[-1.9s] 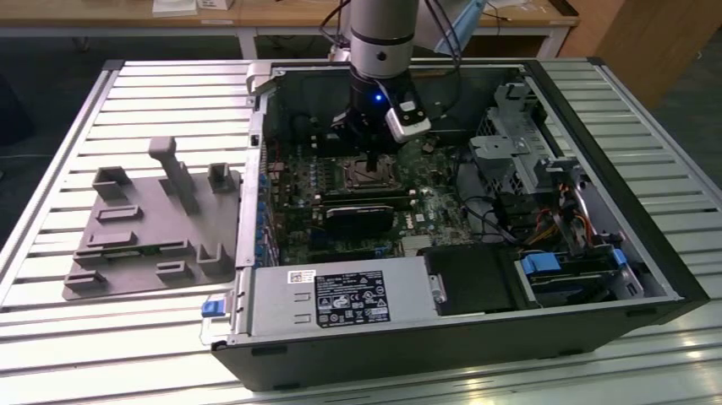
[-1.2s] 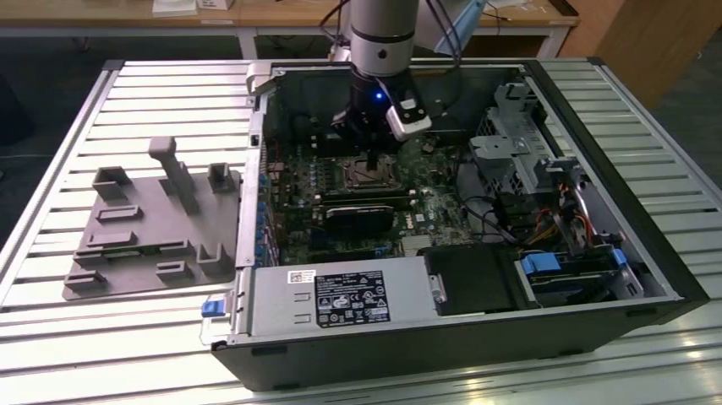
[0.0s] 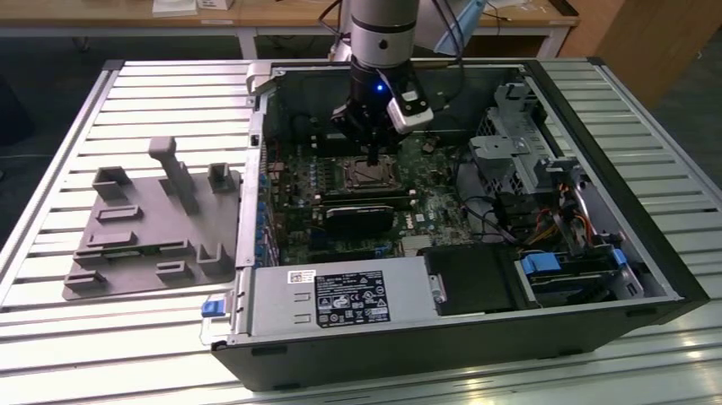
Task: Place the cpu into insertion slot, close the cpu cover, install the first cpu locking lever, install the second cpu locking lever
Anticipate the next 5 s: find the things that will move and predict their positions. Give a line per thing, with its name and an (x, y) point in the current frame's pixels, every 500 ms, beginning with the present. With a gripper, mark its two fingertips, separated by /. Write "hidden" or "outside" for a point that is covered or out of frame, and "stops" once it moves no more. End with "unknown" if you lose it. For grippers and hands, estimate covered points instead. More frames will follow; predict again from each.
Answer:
gripper: (372, 166)/(372, 166) (372, 166)/(372, 166) (372, 166)/(372, 166) (373, 168)/(372, 168) (373, 170)/(373, 170) (373, 173)/(373, 172) (374, 175)/(373, 175) (374, 177)/(374, 177) (375, 180)/(375, 180) stops

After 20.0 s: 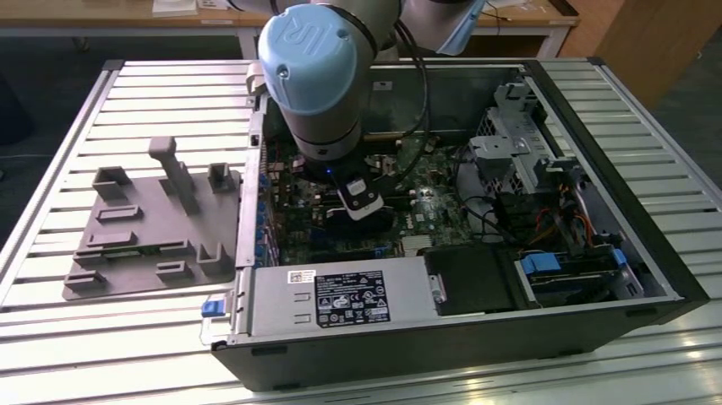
gripper: (344, 191)/(343, 191) (344, 191)/(343, 191) (344, 191)/(343, 191) (344, 191)/(343, 191) (344, 190)/(343, 190) (344, 188)/(343, 188) (344, 185)/(344, 185) (344, 185)/(344, 185) (347, 185)/(347, 185) (352, 186)/(352, 185) (359, 185)/(359, 185)

